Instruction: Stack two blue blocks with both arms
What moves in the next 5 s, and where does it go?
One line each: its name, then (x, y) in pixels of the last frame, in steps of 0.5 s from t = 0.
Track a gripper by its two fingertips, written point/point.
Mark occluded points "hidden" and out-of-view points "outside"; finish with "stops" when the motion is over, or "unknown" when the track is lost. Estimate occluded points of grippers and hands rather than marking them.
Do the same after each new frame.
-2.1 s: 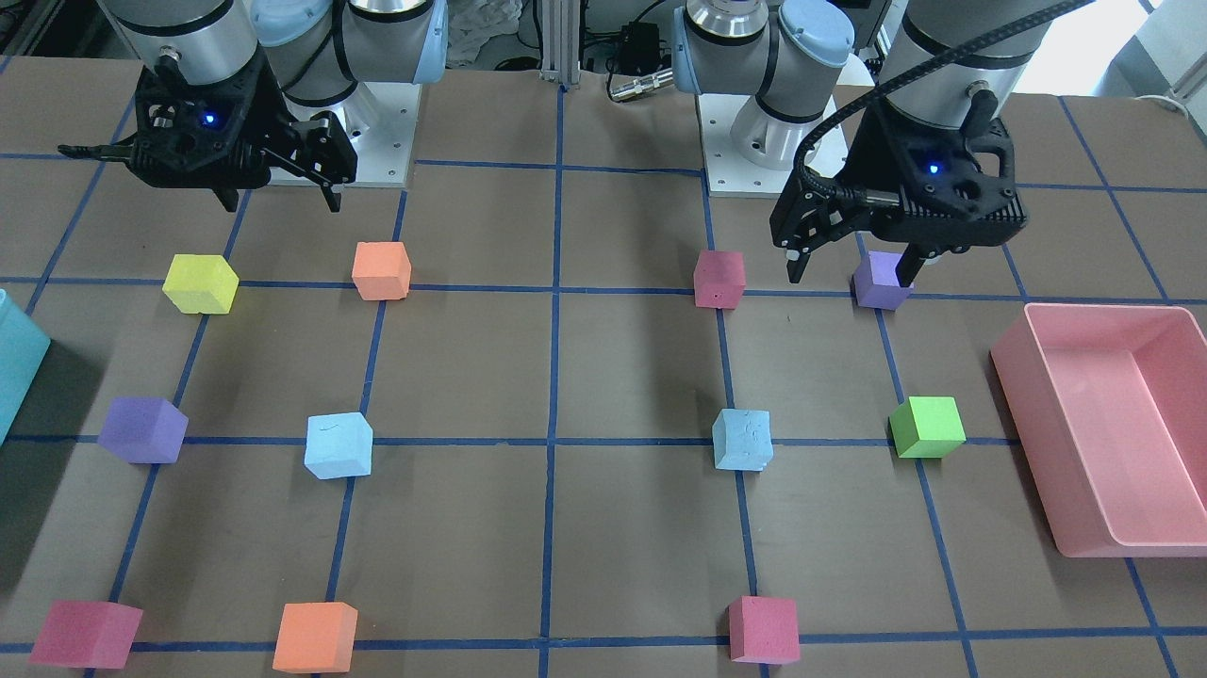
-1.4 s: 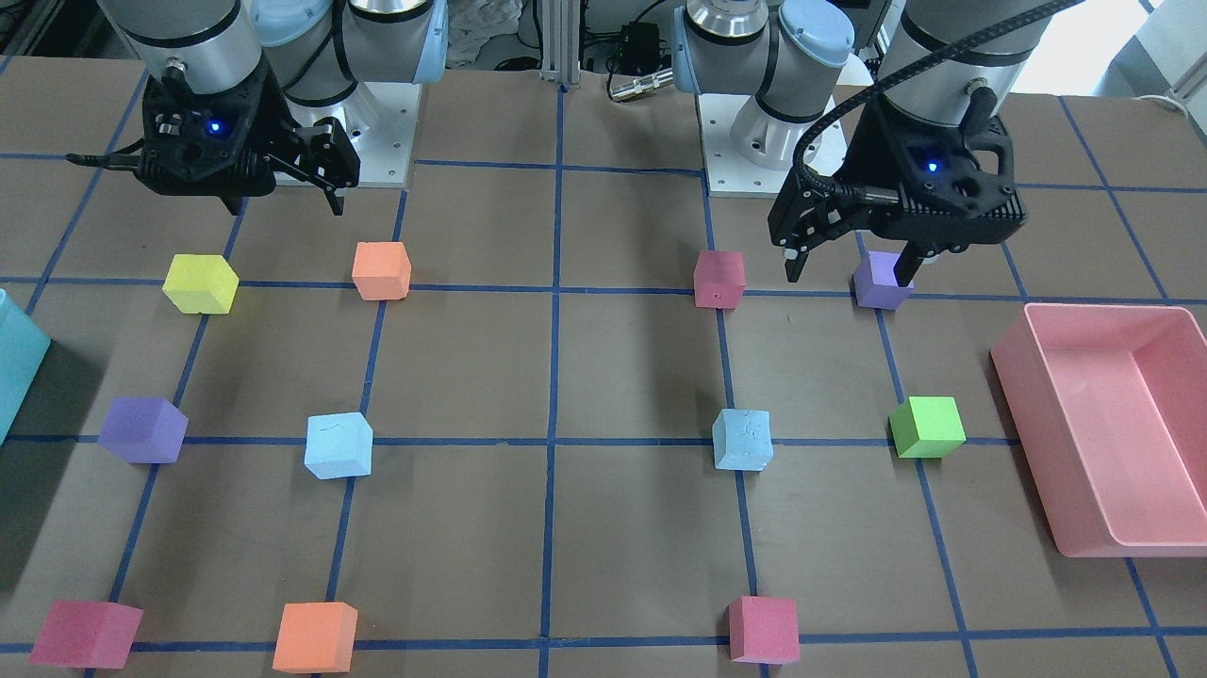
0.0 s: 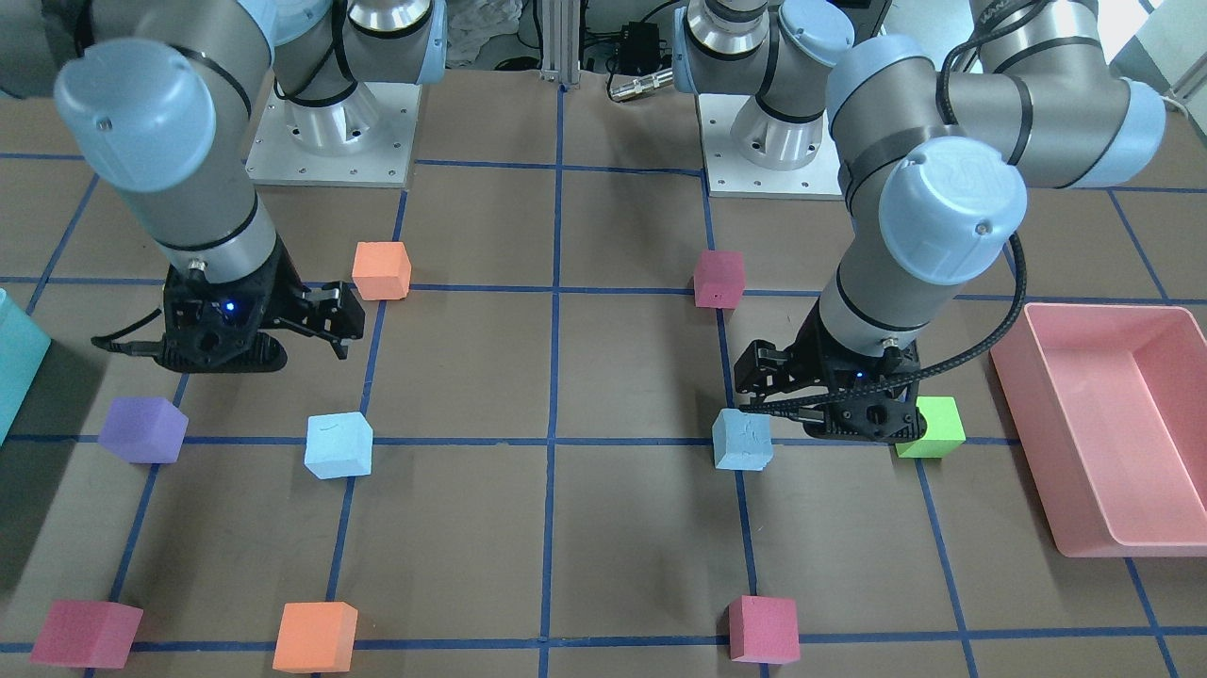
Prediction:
light blue block: (338, 444) (338, 444) (338, 444) (339, 444) (345, 443) (361, 440) (401, 420) (475, 376) (549, 332) (556, 325) (556, 322)
light blue block: (743, 439) (743, 439) (743, 439) (743, 439) (742, 439) (740, 439) (739, 439) (739, 439) (739, 439) (721, 408) (701, 374)
robot's left gripper: (841, 404)/(758, 400) (813, 419)/(738, 416) (795, 419)/(726, 417) (778, 422)/(712, 420) (769, 440)/(705, 437) (763, 444)/(714, 444) (766, 443)/(711, 443) (763, 444)/(714, 444) (756, 446)/(721, 445) (759, 434)/(723, 433) (759, 392)/(721, 392)
robot's right gripper: (341, 350)/(252, 351) (346, 421)/(265, 422) (358, 433)/(283, 433) (371, 436)/(299, 437) (376, 436)/(307, 438) (366, 445)/(323, 446) (453, 411)/(411, 406) (564, 347)/(525, 343) (575, 322)/(538, 317) (580, 318)/(532, 312) (566, 316)/(501, 306)

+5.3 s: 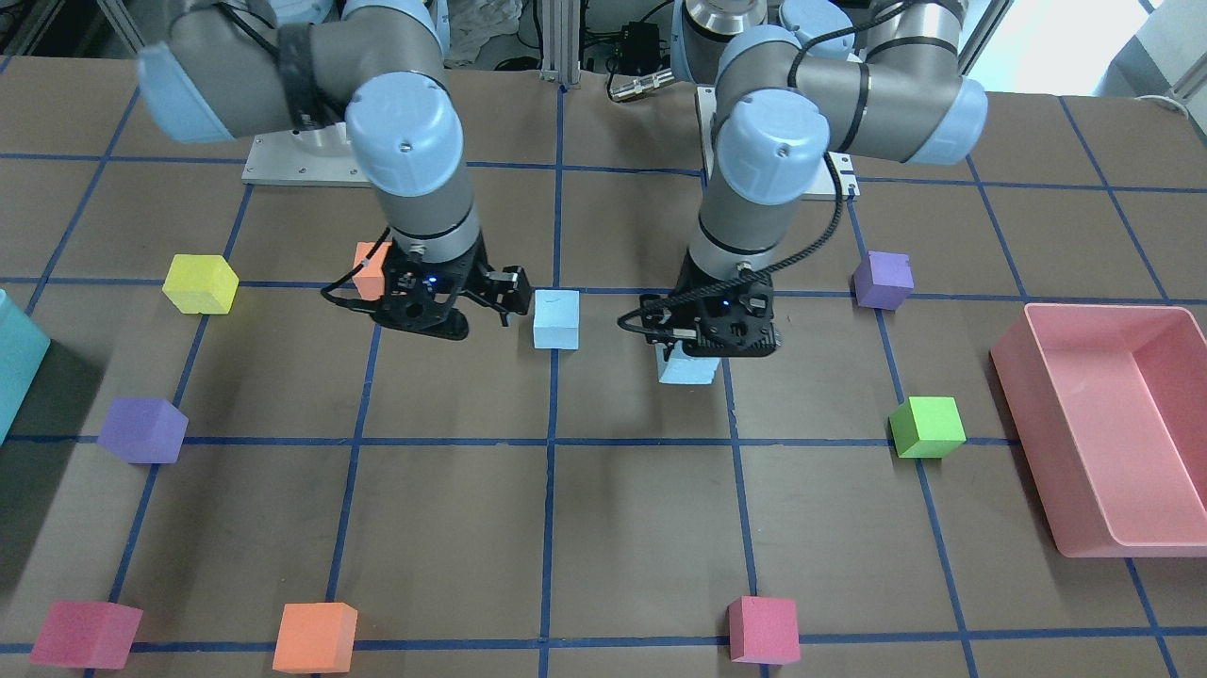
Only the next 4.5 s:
light blue block: (688, 354) (638, 328) (588, 302) (561, 290) stops
robot's left gripper: (712, 358)/(674, 358) (612, 308)/(575, 309) (583, 288)/(548, 290) (579, 293)/(543, 295) (576, 301)/(541, 302) (585, 303)/(532, 306) (586, 301)/(518, 303) (672, 313)/(594, 309) (845, 280)/(755, 277) (919, 251)/(823, 252)
robot's right gripper: (507, 317)/(435, 305) (388, 305)/(308, 291) (351, 252)/(266, 239) (332, 245)/(244, 229) (326, 242)/(236, 230) (315, 240)/(224, 229) (328, 233)/(238, 224) stops

